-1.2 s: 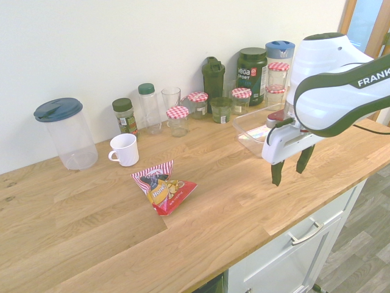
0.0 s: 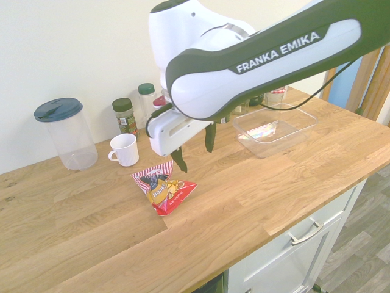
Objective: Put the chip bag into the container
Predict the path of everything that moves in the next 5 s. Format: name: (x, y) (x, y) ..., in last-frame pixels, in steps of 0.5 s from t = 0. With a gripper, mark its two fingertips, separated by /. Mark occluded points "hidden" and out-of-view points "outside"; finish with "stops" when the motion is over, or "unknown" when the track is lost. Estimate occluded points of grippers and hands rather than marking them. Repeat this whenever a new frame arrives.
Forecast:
red and yellow chip bag: (163, 188) (163, 188) (161, 188) (160, 188) (160, 188) (160, 189) (166, 176) (234, 109) (276, 113) (299, 120) (292, 120)
robot gripper: (185, 172)/(210, 152) (154, 185)/(179, 163) (139, 194)/(164, 173) (138, 194)/(158, 177) (142, 190)/(154, 179) (146, 186)/(150, 182) (151, 172)/(154, 168) (220, 103)/(224, 102) (263, 107)/(266, 106) (286, 116)/(289, 114) (280, 119)/(283, 117)

